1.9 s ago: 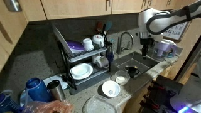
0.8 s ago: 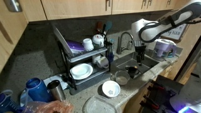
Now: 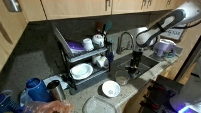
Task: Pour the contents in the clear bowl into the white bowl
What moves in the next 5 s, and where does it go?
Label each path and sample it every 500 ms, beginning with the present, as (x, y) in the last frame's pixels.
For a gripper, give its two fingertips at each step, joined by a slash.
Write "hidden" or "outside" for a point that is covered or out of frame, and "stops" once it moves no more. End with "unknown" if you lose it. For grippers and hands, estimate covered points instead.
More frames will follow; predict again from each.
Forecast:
clear plastic bowl: (122, 78) (122, 78) (122, 78) (122, 78) (122, 78) (121, 77) (119, 74) (116, 71) (115, 71) (115, 71) (115, 73)
white rice grains: (121, 80) (121, 80) (121, 80) (121, 80) (121, 80) (119, 79) (118, 76) (115, 73) (114, 72) (114, 73) (115, 74)
gripper: (137, 67)/(133, 70) (134, 69)/(130, 72) (132, 72)/(128, 76) (128, 72)/(124, 76) (126, 74)/(124, 76) (123, 74)/(123, 75) (122, 72)/(122, 72) (120, 69)/(119, 69) (118, 66)/(118, 66) stops

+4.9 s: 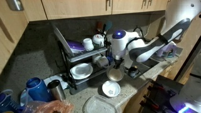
clear plastic bowl: (115, 73) (116, 73) (113, 73) (112, 73) (111, 73) (111, 73) (112, 74) (113, 75) hidden hidden hidden
gripper: (118, 67)/(118, 68) (118, 66)/(117, 66) (115, 65)/(115, 66) (113, 66)/(113, 66) (112, 66)/(112, 66) (112, 66)/(112, 67) (113, 66)/(112, 67) (114, 67)/(114, 67) stops

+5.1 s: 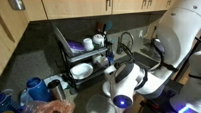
gripper: (115, 67)/(115, 68) (115, 68)/(115, 68) (114, 68)/(114, 69) (112, 67)/(112, 68) (112, 68)/(112, 69) (111, 68)/(111, 68) (111, 71)/(111, 72) (112, 71)/(112, 72) (112, 70)/(112, 70) stops

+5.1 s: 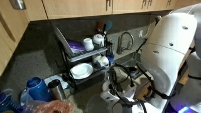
clear plastic bowl: (114, 74) (115, 74) (115, 74) (115, 74) (116, 74) (118, 73) (117, 73) (120, 75) (125, 74) (128, 74) (126, 74)
gripper: (113, 69)/(113, 70) (114, 70)/(114, 70) (114, 70)/(114, 71) (114, 70)/(114, 70) (115, 70)/(115, 70) (121, 67)/(121, 68) (124, 62)/(124, 63) (128, 66)/(128, 66) (132, 69)/(132, 70) (134, 71)/(134, 71) (133, 72)/(132, 72)

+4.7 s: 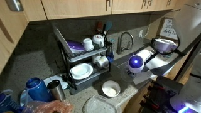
clear plastic bowl: (128, 74) (125, 74) (124, 75) (124, 77) (123, 77) (123, 77) (122, 76) (122, 77) (122, 77) stops
gripper: (134, 71)/(134, 71) (131, 72)/(131, 72) (130, 75)/(129, 75) (129, 77)/(128, 77) (129, 77)/(129, 77) (128, 78)/(128, 78) (128, 77)/(128, 77) (128, 80)/(128, 79) (127, 80)/(127, 80) (128, 81)/(126, 81) (130, 81)/(124, 79)

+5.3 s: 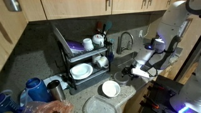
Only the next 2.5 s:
gripper: (131, 79)/(122, 77) (131, 80)/(123, 78) (131, 79)/(123, 78) (133, 80)/(126, 80) (133, 79)/(125, 79) (132, 77)/(125, 76)

